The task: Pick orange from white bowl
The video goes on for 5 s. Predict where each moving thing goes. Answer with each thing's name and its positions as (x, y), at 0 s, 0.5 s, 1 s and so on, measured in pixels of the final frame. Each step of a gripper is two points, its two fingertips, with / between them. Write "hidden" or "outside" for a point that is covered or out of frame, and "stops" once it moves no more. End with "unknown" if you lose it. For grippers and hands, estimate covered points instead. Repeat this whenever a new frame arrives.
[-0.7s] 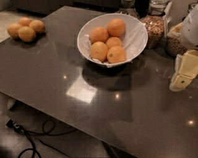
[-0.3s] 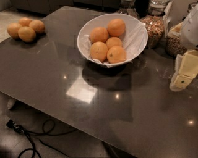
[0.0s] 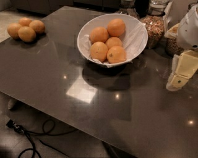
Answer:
robot gripper: (170, 88)/(166, 36) (144, 82)/(146, 35) (131, 77)/(135, 33) (124, 74)/(131, 30) (117, 72)/(130, 32) (111, 61)/(132, 31) (107, 55)/(132, 31) (106, 52)/(132, 31) (106, 52)/(131, 31) (107, 52)/(131, 32) (109, 52)/(128, 35)

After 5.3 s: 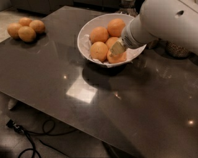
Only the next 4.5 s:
orange: (117, 55) (117, 55) (117, 55) (117, 55) (117, 55) (116, 55) (116, 55) (116, 54) (118, 51) (125, 39)
robot gripper: (111, 52)/(127, 37) (111, 54)/(126, 38) (109, 55)/(126, 39) (108, 58)/(125, 41) (106, 60)/(124, 44) (107, 60)/(123, 46) (107, 61)/(122, 48) (107, 60)/(122, 48) (108, 57)/(123, 45) (116, 45)/(132, 29)

